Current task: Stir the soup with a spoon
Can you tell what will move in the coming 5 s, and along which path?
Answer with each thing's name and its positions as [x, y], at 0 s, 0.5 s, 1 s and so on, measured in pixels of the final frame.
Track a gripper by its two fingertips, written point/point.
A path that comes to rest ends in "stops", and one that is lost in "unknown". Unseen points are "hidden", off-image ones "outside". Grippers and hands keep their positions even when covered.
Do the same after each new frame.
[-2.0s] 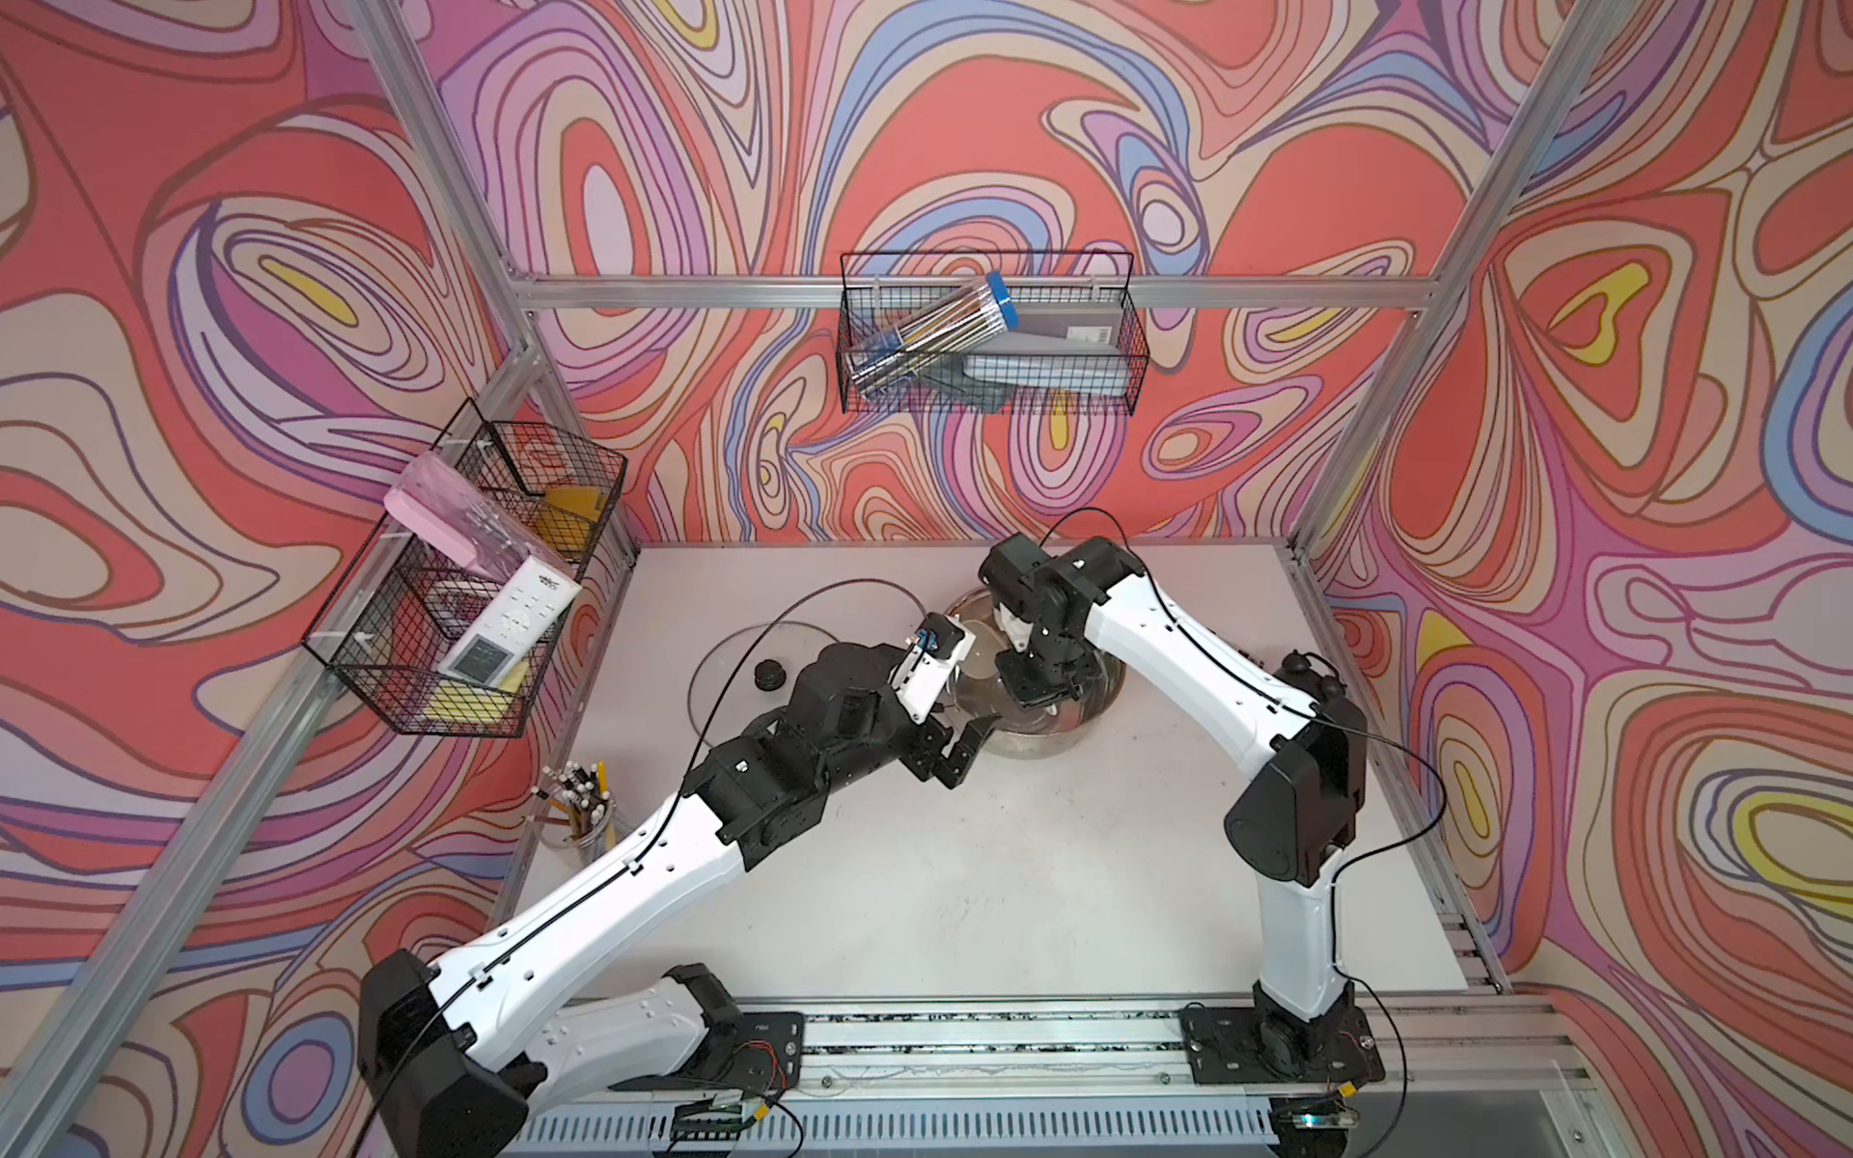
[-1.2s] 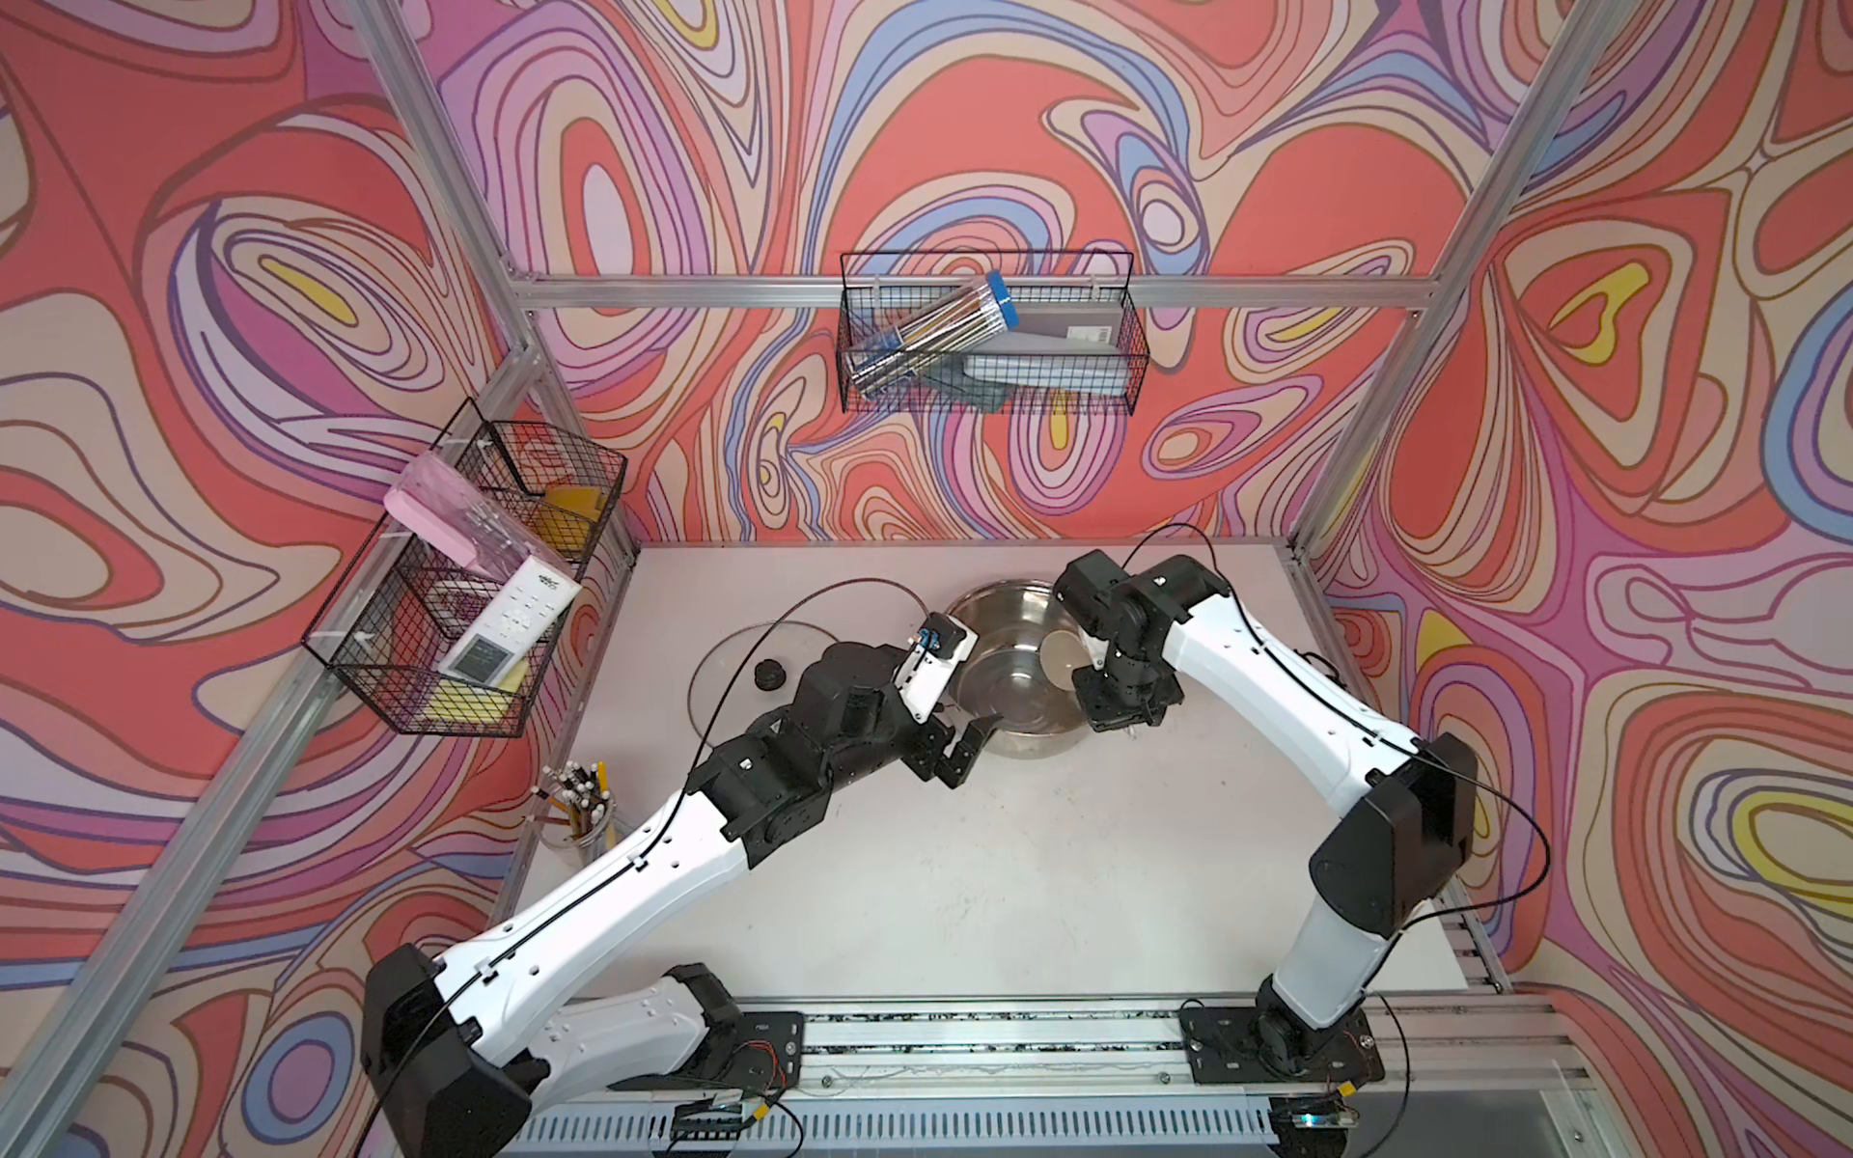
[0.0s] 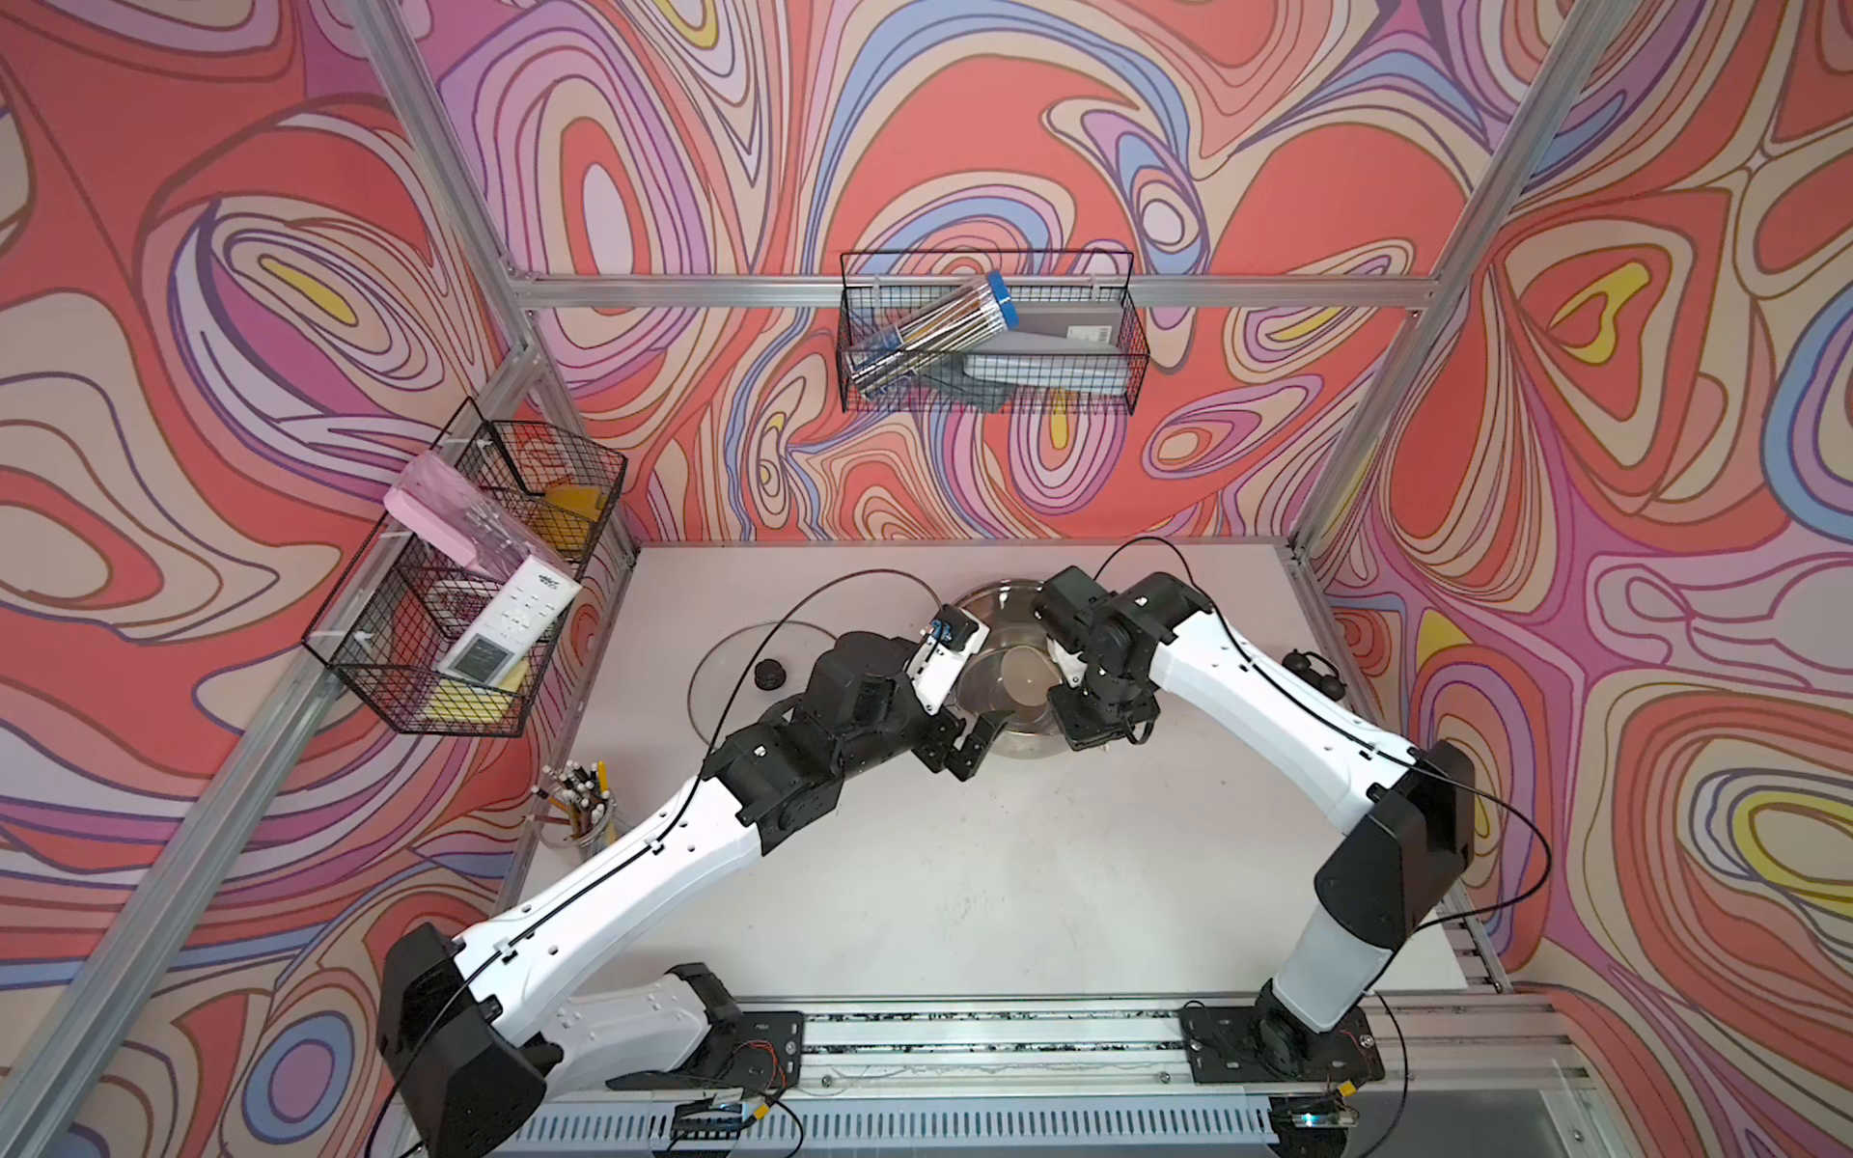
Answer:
cream plastic ladle spoon: [1057, 695] [1061, 654] [1021, 661] [1043, 695] [1069, 669] [1023, 663] [1041, 697] [1071, 669] [1035, 656] [1034, 694] [1082, 681]
right gripper: [1071, 724]/[1089, 712] [1068, 683]/[1085, 672] [1032, 690]/[1049, 679] [1061, 726]/[1078, 714] [1078, 697]/[1096, 686] [1035, 690]/[1053, 678] [1057, 726]/[1074, 715] [1081, 699]/[1098, 687] [1048, 683]/[1065, 671] [1047, 724]/[1064, 712] [1091, 712]/[1108, 701]

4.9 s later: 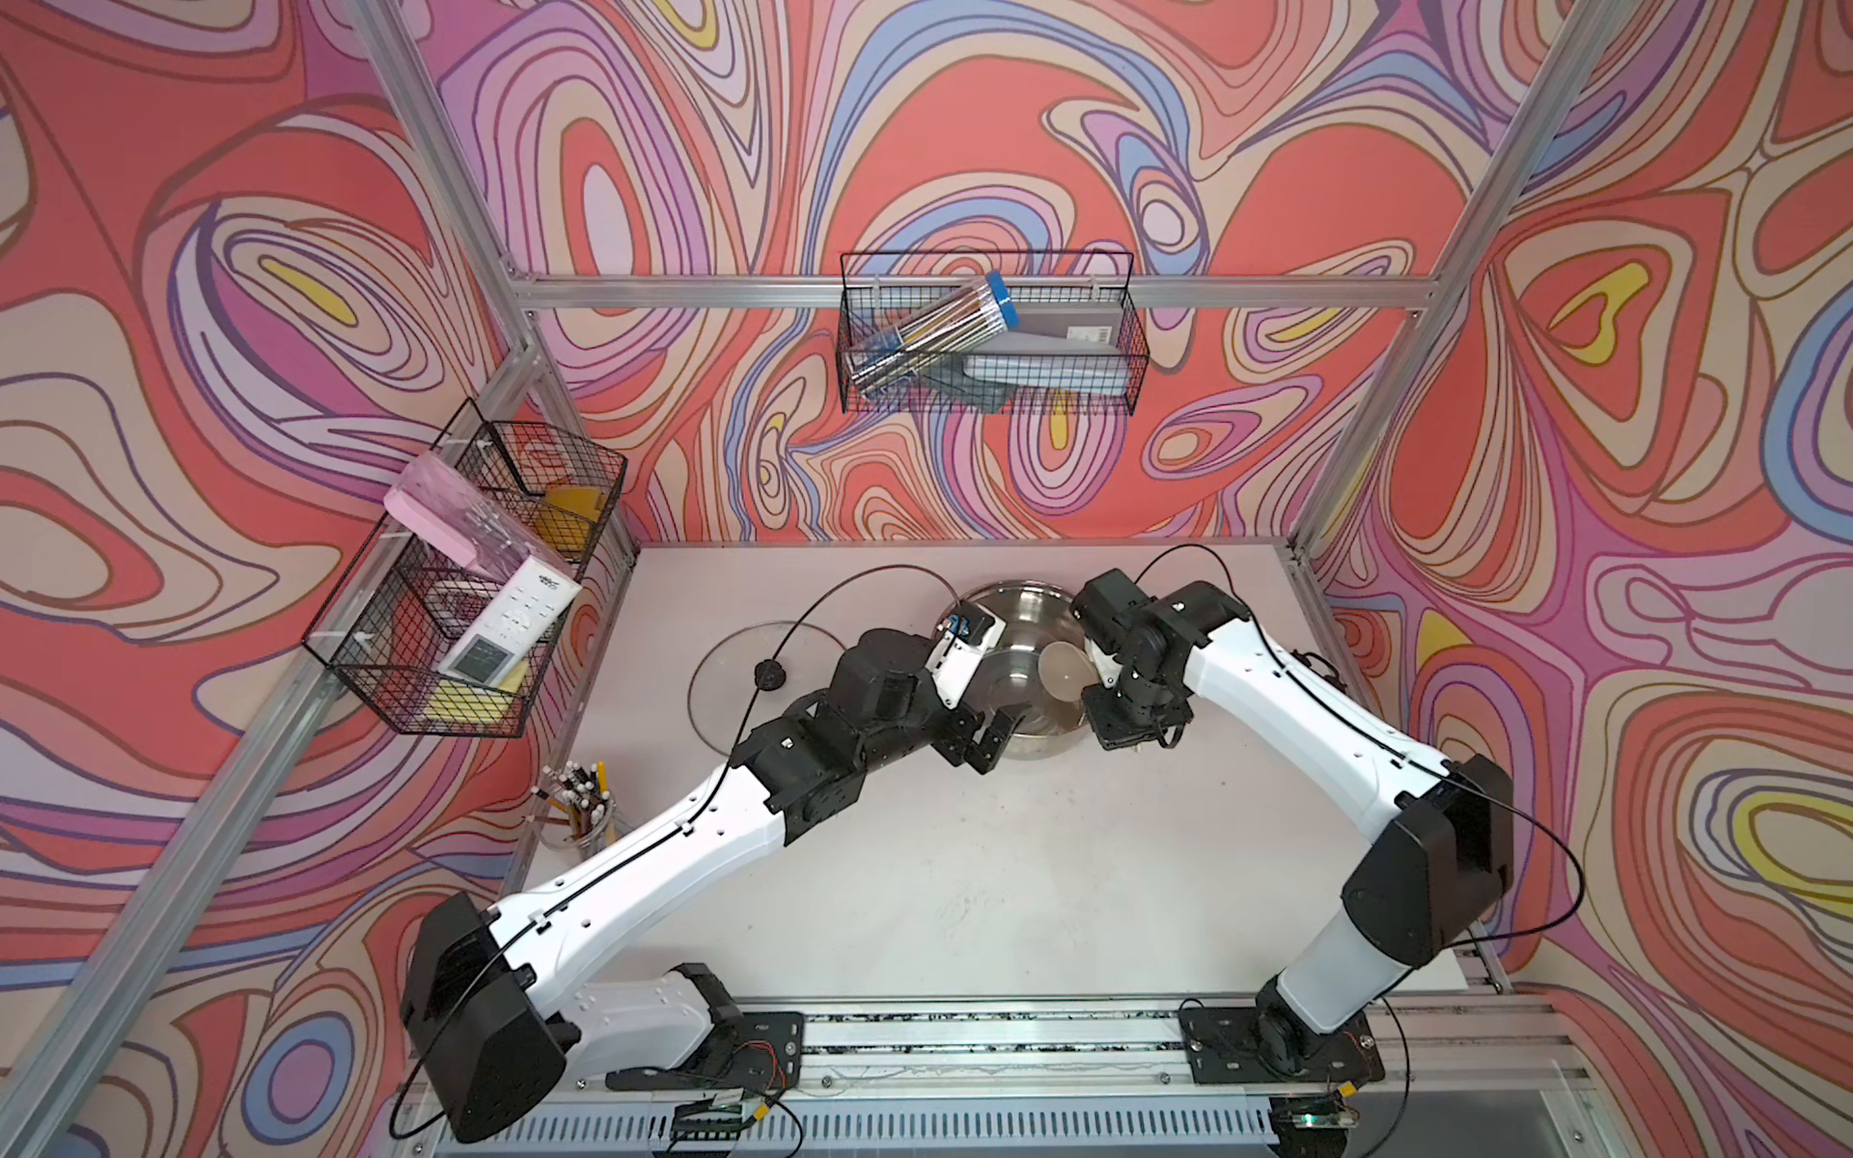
cream plastic ladle spoon: [1092, 692] [1042, 640] [1010, 698] [1086, 698] [1063, 646] [1000, 693] [926, 808] [923, 827] [940, 864] stops
left gripper: [1025, 706]/[996, 695] [1025, 703]/[996, 692] [1022, 703]/[996, 692] [1022, 698]/[993, 689] [1002, 712]/[970, 706] [939, 688]/[903, 704] [903, 683]/[866, 715] [926, 695]/[894, 723] [922, 692]/[890, 721] [834, 688]/[749, 697] [789, 703]/[689, 708]
right gripper: [1100, 724]/[1118, 712] [1054, 666]/[1071, 654] [1022, 730]/[1039, 718] [1094, 732]/[1112, 721] [1065, 680]/[1083, 669] [1048, 752]/[1063, 734] [1005, 854]/[1016, 837] [990, 845]/[1003, 827] [1031, 754]/[1059, 736] [1140, 681]/[1187, 678] [1176, 678]/[1221, 689]

